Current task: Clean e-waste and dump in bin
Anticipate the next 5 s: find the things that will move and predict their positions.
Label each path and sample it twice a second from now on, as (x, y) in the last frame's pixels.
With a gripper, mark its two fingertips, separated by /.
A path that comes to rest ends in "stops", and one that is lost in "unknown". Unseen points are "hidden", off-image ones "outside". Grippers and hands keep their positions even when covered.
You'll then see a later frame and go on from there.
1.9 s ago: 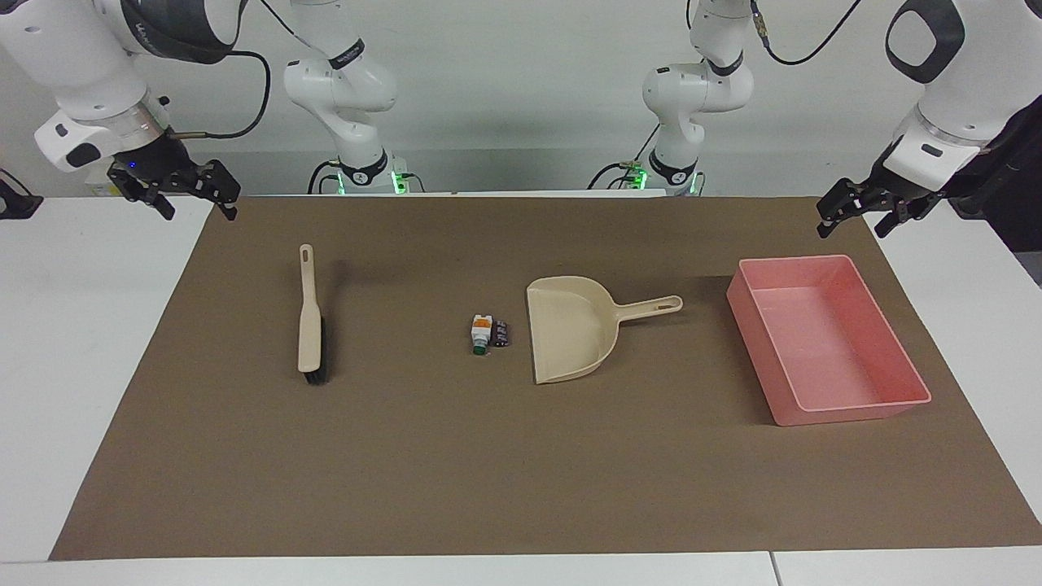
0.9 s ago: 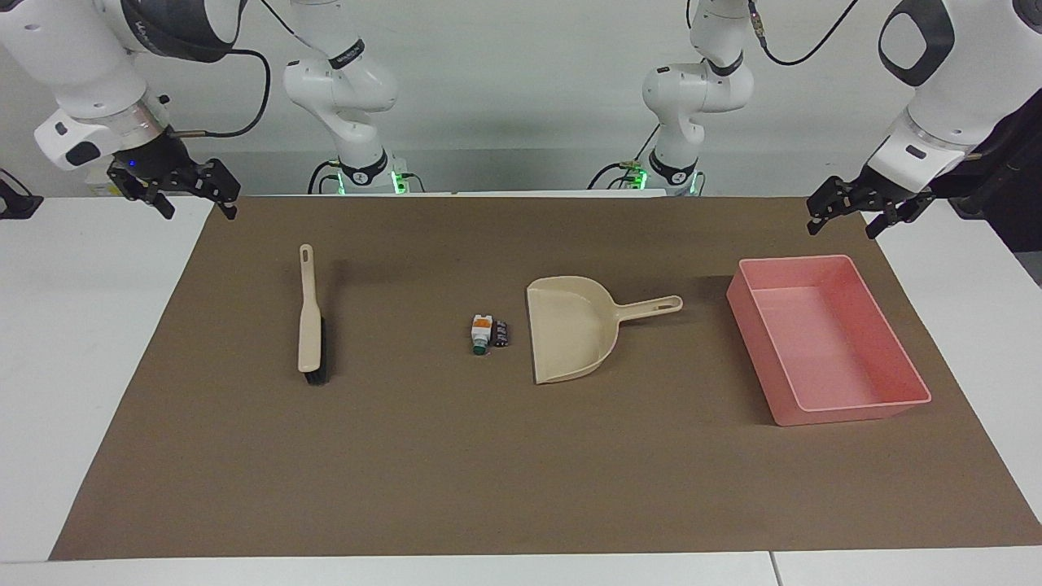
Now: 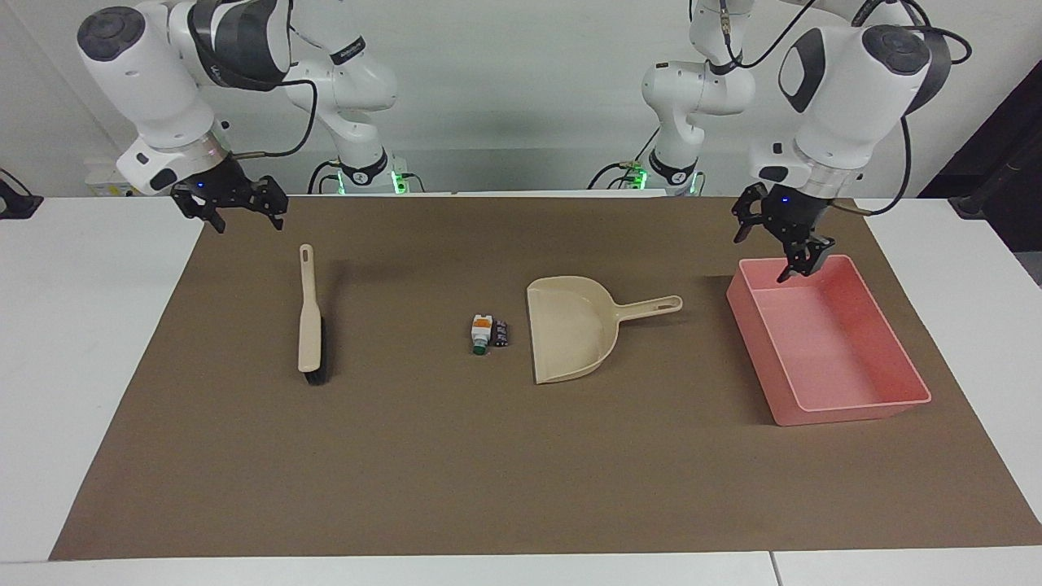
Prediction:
beige hand brush: (311, 322) (311, 322) (311, 322) (311, 322) (311, 322) (311, 322) (311, 322) (311, 322) (312, 322) (320, 321) (355, 315)
robot's left gripper: (745, 242)/(786, 277) (672, 275)/(696, 312) (639, 292)/(656, 327) (624, 296)/(640, 331) (615, 298)/(629, 331) (616, 309)/(621, 322) (616, 309)/(621, 322) (619, 310)/(622, 323) (621, 306)/(625, 320) stops
robot's right gripper: (222, 228)/(276, 226) (257, 256)/(305, 253) (272, 265)/(315, 259) (280, 276)/(321, 270) (286, 277)/(324, 272) (290, 277)/(324, 272) (294, 277)/(321, 273) (299, 277)/(318, 274) (302, 277)/(314, 275) (310, 276)/(323, 274) (347, 264)/(359, 262)

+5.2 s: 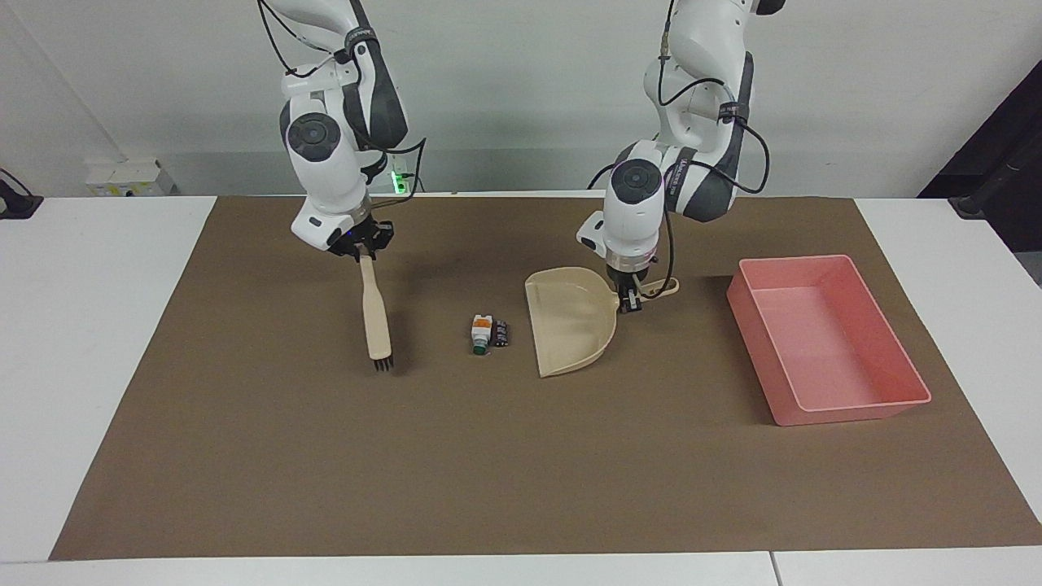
beige hand brush: (376, 311) (412, 317) (429, 318) (447, 318) (465, 315) (482, 313) (492, 312) (510, 310) (523, 308) (521, 308) (452, 309)
white and green push-button switch: (480, 334) (480, 334) (480, 334) (480, 334) (484, 333) (498, 332) (510, 331) (535, 327) (551, 326) (552, 326) (563, 327)
small black electronic component: (500, 334) (500, 334) (500, 334) (500, 334) (503, 333) (515, 332) (527, 332) (553, 333) (586, 335) (588, 337) (597, 342)
robot's right gripper: (360, 260)/(372, 258) (396, 267)/(408, 265) (415, 267)/(427, 266) (432, 271)/(444, 270) (456, 270)/(468, 269) (475, 267)/(487, 267) (481, 266)/(492, 265) (500, 264)/(512, 264) (516, 261)/(527, 261) (514, 260)/(525, 259) (448, 254)/(460, 254)

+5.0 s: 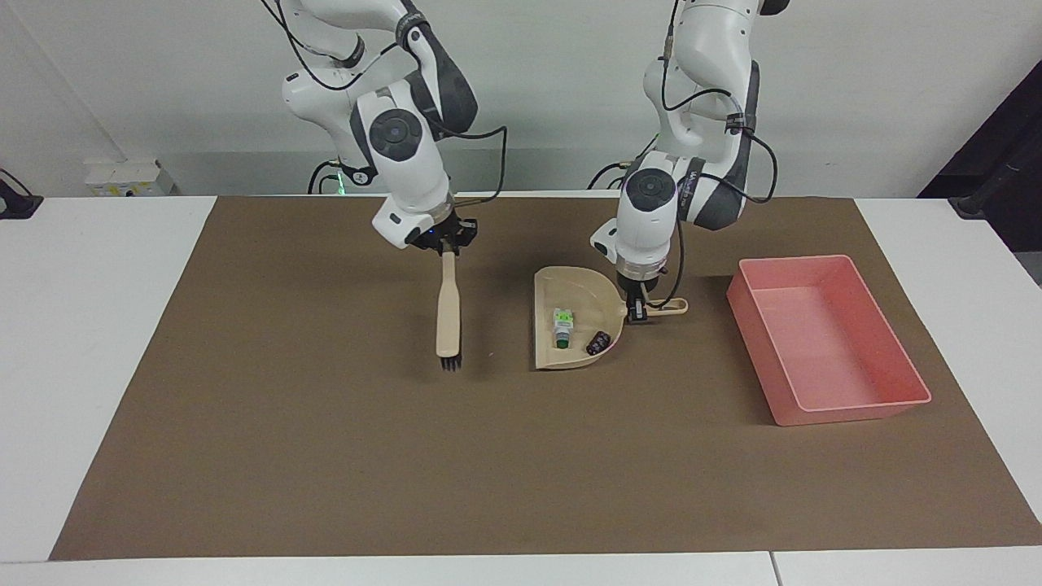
beige hand brush: (449, 309) (325, 320) (228, 299) (238, 306) (270, 318) (285, 319) (287, 317) stops
beige dustpan: (586, 316) (607, 305) (681, 285) (780, 281) (868, 278) (895, 296) (880, 302) (884, 284) (839, 271) (736, 284) (647, 307)
white and green push-button switch: (563, 327) (583, 317) (657, 296) (767, 291) (862, 288) (881, 307) (834, 317) hidden hidden hidden hidden
small black electronic component: (597, 342) (619, 335) (695, 314) (805, 306) (899, 300) (917, 317) (844, 315) (771, 313) hidden hidden (767, 312)
robot's left gripper: (629, 308)/(631, 321) (652, 299)/(654, 313) (729, 279)/(733, 292) (838, 256)/(849, 269) (918, 253)/(932, 265) (952, 269)/(963, 283) (935, 273)/(945, 288) (940, 250)/(949, 266) (911, 225)/(922, 240) (791, 264)/(796, 279) (682, 292)/(685, 306)
robot's right gripper: (445, 254)/(457, 253) (323, 263)/(336, 261) (235, 244)/(249, 243) (237, 244)/(251, 242) (264, 264)/(276, 262) (280, 267)/(292, 265) (282, 267)/(296, 265) (266, 266)/(306, 261) (243, 265)/(290, 259) (189, 252)/(244, 248) (158, 215)/(217, 212)

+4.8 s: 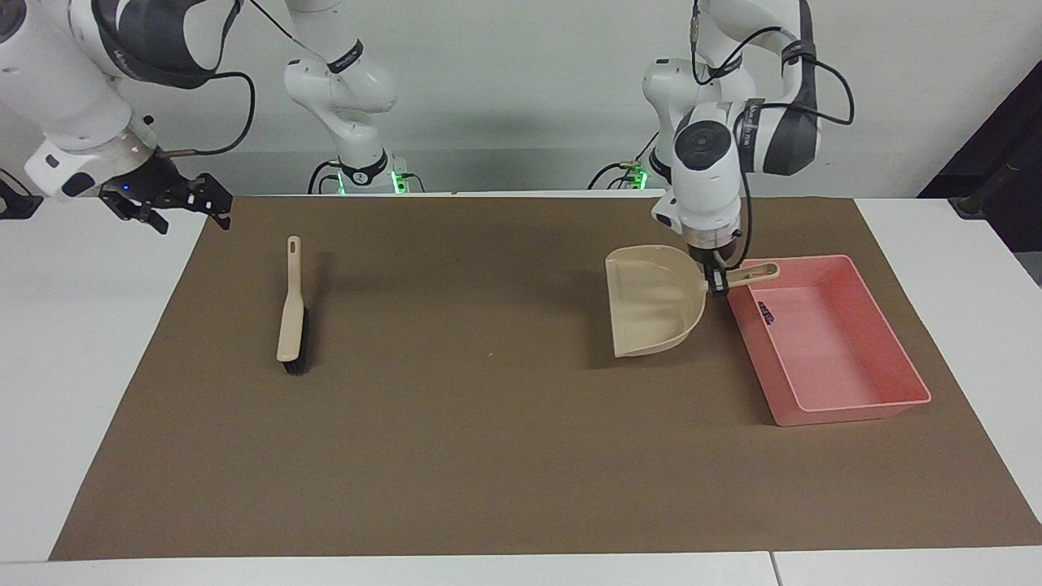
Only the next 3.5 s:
beige dustpan: (664, 298) (620, 321) stops
robot's left gripper: (712, 281)/(715, 295) (664, 305)/(667, 319) (660, 309)/(664, 325) (685, 284)/(707, 317) (726, 267)/(774, 284) (789, 244)/(842, 250) (834, 209)/(890, 214) (828, 212)/(881, 214)

